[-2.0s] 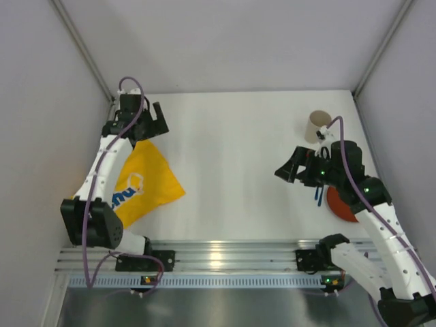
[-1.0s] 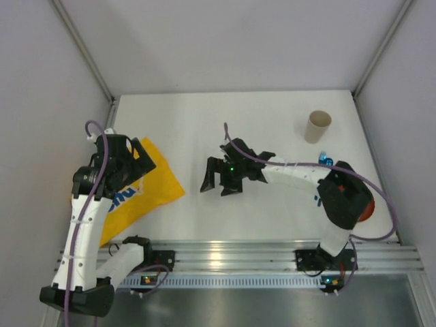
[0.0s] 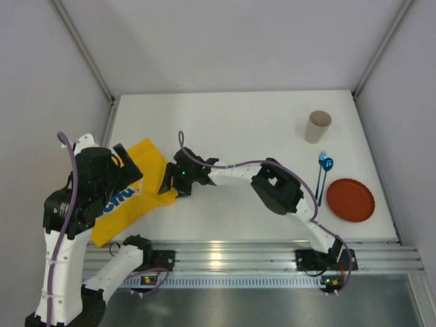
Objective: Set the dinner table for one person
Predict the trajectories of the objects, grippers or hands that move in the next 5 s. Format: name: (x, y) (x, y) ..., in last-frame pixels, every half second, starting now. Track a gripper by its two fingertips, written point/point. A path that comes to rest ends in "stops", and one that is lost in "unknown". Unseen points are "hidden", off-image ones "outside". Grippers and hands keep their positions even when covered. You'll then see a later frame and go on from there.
yellow Pikachu placemat: (127, 192) (134, 189) (191, 170) (191, 170) (191, 170) (191, 170) (195, 170) (198, 169) (203, 172) (210, 176) (216, 180)
robot's left gripper: (110, 182)/(136, 167) (110, 187)/(136, 172) (122, 180)/(146, 165) (131, 177)/(154, 162) (134, 176)/(157, 162) (143, 164)/(159, 157) (149, 166)/(159, 161) (164, 160)/(167, 158) (163, 164)/(163, 164) (141, 173)/(141, 173) (136, 167)/(142, 162)
robot's right gripper: (160, 194)/(172, 197) (187, 180)/(187, 180) (242, 128)/(264, 131) (232, 172)/(252, 179) (217, 159)/(228, 166) (225, 169)/(225, 169) (234, 168)/(234, 168) (234, 165)/(234, 165) (246, 162)/(246, 162) (279, 164)/(279, 164) (277, 166)/(298, 173)

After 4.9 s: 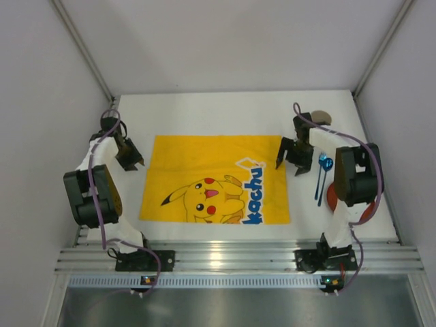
yellow Pikachu placemat: (216, 180) (216, 180) (216, 180) (217, 171) stops
beige cup: (317, 126) (317, 126) (317, 126) (317, 126) (317, 126) (317, 126) (317, 126) (290, 120) (273, 129) (270, 131) (270, 131)
robot's left gripper: (137, 169)/(143, 165) (144, 158)/(149, 154) (169, 150)/(174, 147) (174, 146)/(178, 143) (173, 137)/(177, 134) (182, 143)/(187, 139) (173, 153)/(180, 150) (169, 162)/(175, 158) (167, 166)/(174, 163) (166, 168)/(173, 165) (172, 173)/(178, 170)
robot's right gripper: (278, 168)/(295, 174) (265, 149)/(271, 151) (258, 158)/(258, 158) (257, 144)/(257, 144) (249, 126)/(265, 133) (329, 95)/(346, 109) (326, 122)/(337, 130) (307, 121)/(308, 121) (281, 129)/(282, 129) (267, 130)/(287, 134) (327, 147)/(350, 160)

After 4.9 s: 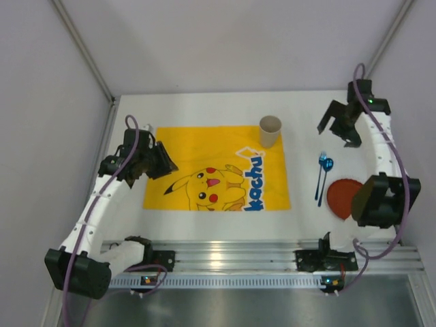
red plate: (350, 200) (350, 200) (350, 207) (348, 169) (254, 152) (218, 171) (214, 172) stops
robot's left gripper: (171, 171)/(177, 168) (174, 181)/(181, 178) (174, 181)/(180, 178) (175, 182)/(181, 179) (160, 176)/(167, 173) (142, 183)/(149, 179) (140, 185)/(148, 182) (159, 170)/(166, 166) (169, 178)/(175, 175) (162, 184)/(169, 181) (161, 185)/(168, 182)
robot's right gripper: (320, 134)/(343, 145) (324, 197)/(336, 205) (330, 199)/(330, 199) (334, 165)/(334, 165) (224, 133)/(224, 133) (198, 181)/(198, 181) (183, 177)/(202, 173) (287, 131)/(310, 138) (322, 183)/(334, 191) (327, 185)/(332, 188) (330, 185)/(330, 185)

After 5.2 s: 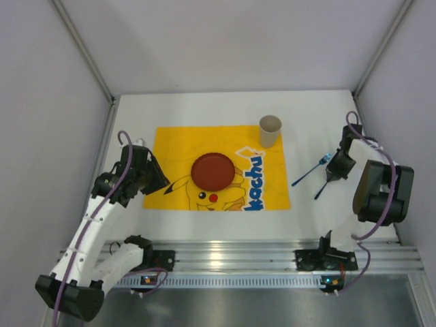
blue spoon: (329, 178) (295, 156) (264, 180) (257, 177) stops
blue fork: (313, 169) (313, 169) (313, 169) (313, 169) (313, 169) (314, 168) (317, 165) (321, 163) (319, 160) (306, 150) (288, 145)
robot's left gripper: (162, 185)/(169, 182) (165, 184)/(172, 181) (163, 185)/(169, 182) (156, 188)/(163, 184) (157, 187)/(164, 184) (158, 190)/(165, 187) (155, 188)/(162, 185) (152, 189)/(159, 186) (156, 185)/(163, 181) (187, 152)/(195, 149) (269, 160)/(276, 161)
robot's right gripper: (329, 180)/(329, 180) (295, 159)/(295, 159) (263, 180)/(264, 180) (256, 175)/(256, 175) (249, 167)/(260, 167) (311, 167)/(322, 173) (312, 169)/(320, 173) (314, 162)/(321, 166) (320, 162)/(320, 162) (308, 146)/(308, 146) (288, 145)/(288, 145)

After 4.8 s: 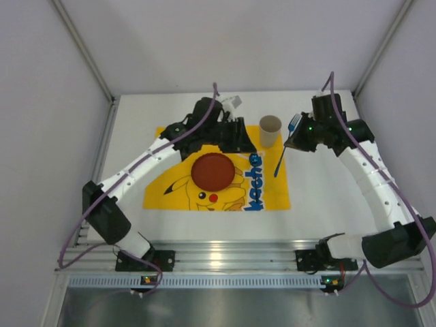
blue fork: (287, 144) (289, 147) (285, 147) (209, 141) (175, 150) (179, 162) (178, 167) stops
robot's left gripper: (249, 150)/(256, 150) (277, 166)/(283, 167) (280, 169)/(280, 169) (207, 152)/(207, 152) (179, 177)/(179, 177) (183, 178)/(183, 178) (177, 180)/(179, 178) (158, 169)/(170, 159) (146, 157)/(162, 148) (98, 178)/(125, 166) (124, 172)/(148, 163)
robot's right gripper: (288, 144)/(288, 144) (289, 147)/(289, 147) (286, 145)/(290, 148) (276, 97)/(295, 109) (266, 127)/(285, 138) (268, 137)/(286, 146) (267, 141)/(285, 151) (271, 140)/(290, 148) (306, 151)/(327, 156) (287, 182)/(308, 191) (281, 177)/(298, 183)

